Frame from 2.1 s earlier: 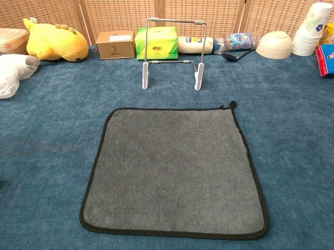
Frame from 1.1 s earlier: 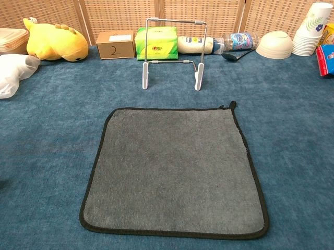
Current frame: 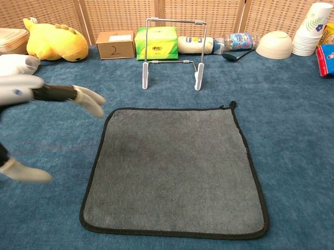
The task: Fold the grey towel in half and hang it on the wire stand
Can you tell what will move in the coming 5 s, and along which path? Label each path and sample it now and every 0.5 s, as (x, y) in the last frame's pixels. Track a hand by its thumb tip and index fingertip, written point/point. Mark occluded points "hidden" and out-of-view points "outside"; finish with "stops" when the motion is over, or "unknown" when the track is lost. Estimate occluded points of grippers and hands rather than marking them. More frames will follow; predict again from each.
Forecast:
grey and blue towel: (174, 171) (174, 171) (174, 171) (174, 171) (174, 171) (175, 171) (175, 171) (176, 169) (176, 166) (177, 164) (177, 162)
left robot hand: (50, 178)/(102, 115) (106, 219)/(164, 148) (144, 241)/(199, 169) (164, 249)/(214, 183) (168, 247)/(214, 176) (175, 240)/(219, 169) (180, 239)/(223, 169) (185, 230)/(222, 167) (183, 215)/(211, 167) (178, 205)/(200, 169) (179, 197)/(193, 175)

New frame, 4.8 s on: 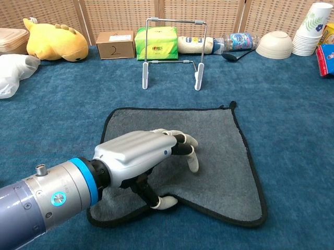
grey and blue towel: (176, 163) (177, 160) (177, 158) (175, 154) (169, 146) (178, 137) (176, 136) (175, 135) stops
left robot hand: (176, 201)/(195, 171) (181, 191)/(190, 179) (183, 183)/(184, 175) (180, 168)/(180, 161) (177, 142)/(179, 134) (186, 126)/(188, 117) (191, 127)/(194, 119) (188, 124)/(190, 116) (185, 120)/(187, 113) (185, 120)/(197, 102) (181, 110)/(195, 80)

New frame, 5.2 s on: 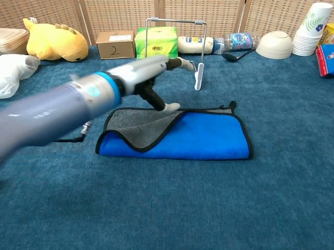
left robot hand: (179, 106)/(194, 70) (131, 124)/(153, 91) (118, 142)/(140, 112) (125, 145)/(143, 122) (127, 142)/(142, 121) (125, 141)/(140, 120) (125, 144)/(141, 123) (134, 142)/(136, 134) (135, 124)/(130, 120) (129, 117)/(122, 113) (119, 114)/(112, 111)

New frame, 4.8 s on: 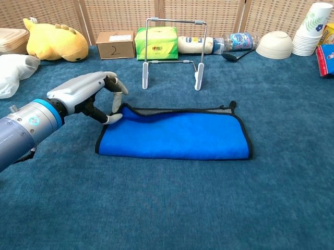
left robot hand: (122, 115)/(114, 111) (117, 114)/(110, 111) (116, 118)/(112, 106) (121, 119)/(129, 73) (128, 114)/(138, 70) (118, 115)/(130, 89) (81, 111)/(93, 86) (33, 91)/(45, 63) (12, 93)/(23, 63) (12, 91)/(23, 61) (10, 91)/(21, 60)
right robot hand: outside outside outside outside outside outside outside (306, 91)/(281, 43) (247, 113)/(218, 68) (243, 122)/(213, 79) (235, 124)/(207, 83)

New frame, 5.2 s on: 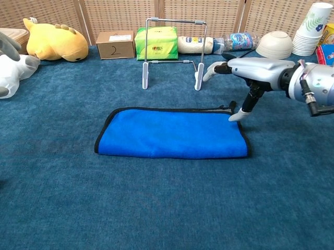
left robot hand: (8, 92)/(19, 60) (6, 92)/(17, 60) (8, 92)/(18, 60) (8, 91)/(19, 58) (7, 92)/(18, 59) (6, 93)/(16, 60) (5, 94)/(16, 61) (3, 94)/(15, 61) (3, 94)/(15, 61) (3, 96)/(14, 63) (1, 99)/(13, 66)
right robot hand: (230, 120)/(204, 80) (226, 122)/(206, 95) (225, 127)/(220, 111) (230, 130)/(220, 114) (232, 127)/(217, 106) (233, 124)/(216, 100) (233, 117)/(216, 92) (231, 121)/(212, 94) (231, 118)/(212, 90) (231, 115)/(211, 86) (241, 103)/(220, 71)

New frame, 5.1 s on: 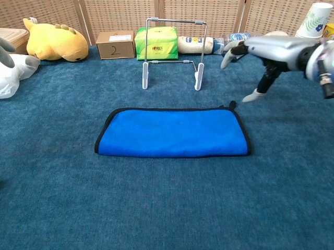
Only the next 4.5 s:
left robot hand: (0, 100)/(13, 67) (0, 108)/(13, 72) (23, 114)/(54, 70) (57, 123)/(92, 84) (75, 127)/(107, 95) (87, 130)/(116, 104) (95, 131)/(124, 107) (105, 131)/(133, 107) (109, 130)/(137, 108) (118, 129)/(145, 109)
right robot hand: (243, 101)/(222, 68) (290, 84)/(269, 46) (316, 79)/(297, 38) (331, 76)/(315, 34) outside outside outside outside outside outside

